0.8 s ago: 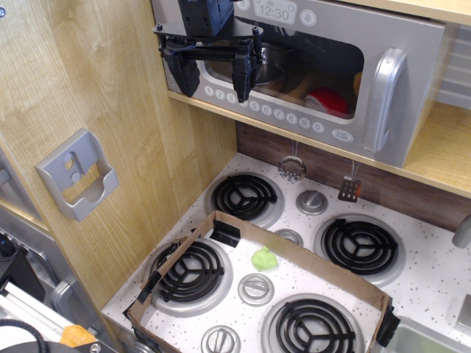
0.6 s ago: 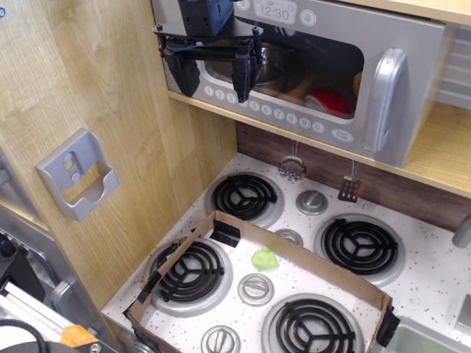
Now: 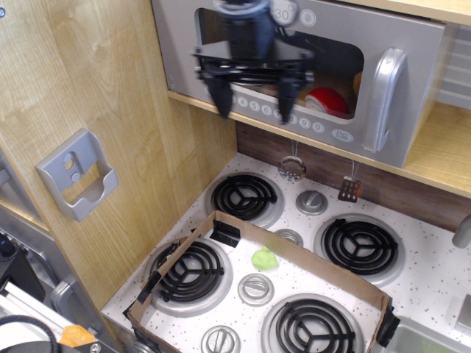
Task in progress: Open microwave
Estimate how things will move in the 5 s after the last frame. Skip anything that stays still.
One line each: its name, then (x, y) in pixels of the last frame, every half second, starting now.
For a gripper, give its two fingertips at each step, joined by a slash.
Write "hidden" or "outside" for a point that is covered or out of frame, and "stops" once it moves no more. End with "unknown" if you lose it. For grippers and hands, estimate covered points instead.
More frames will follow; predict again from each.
gray microwave door: (291, 71) (291, 71) (291, 71) (291, 71) (291, 71) (291, 71) (284, 79) (276, 86) stops
black robot gripper: (224, 118)/(285, 124) (278, 123)/(345, 132) (324, 118)/(393, 129) (353, 98)/(420, 110) (360, 95)/(413, 106) (359, 114)/(387, 119) (341, 134)/(372, 139) (317, 162)/(380, 167) (377, 186)/(441, 195) (425, 179)/(470, 190) (449, 152)/(470, 163)

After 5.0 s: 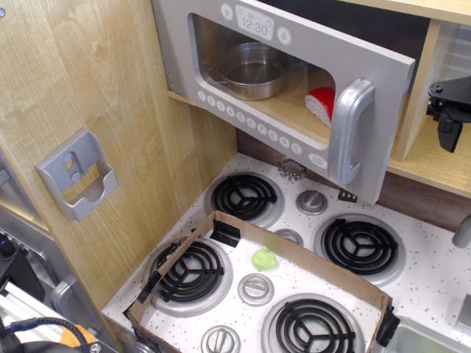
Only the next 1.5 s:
gray microwave door: (277, 86) (277, 86) (254, 105) (202, 138)
black robot gripper: (449, 152)/(470, 163) (416, 120)/(470, 140) (341, 140)/(405, 159) (251, 170)/(316, 180)

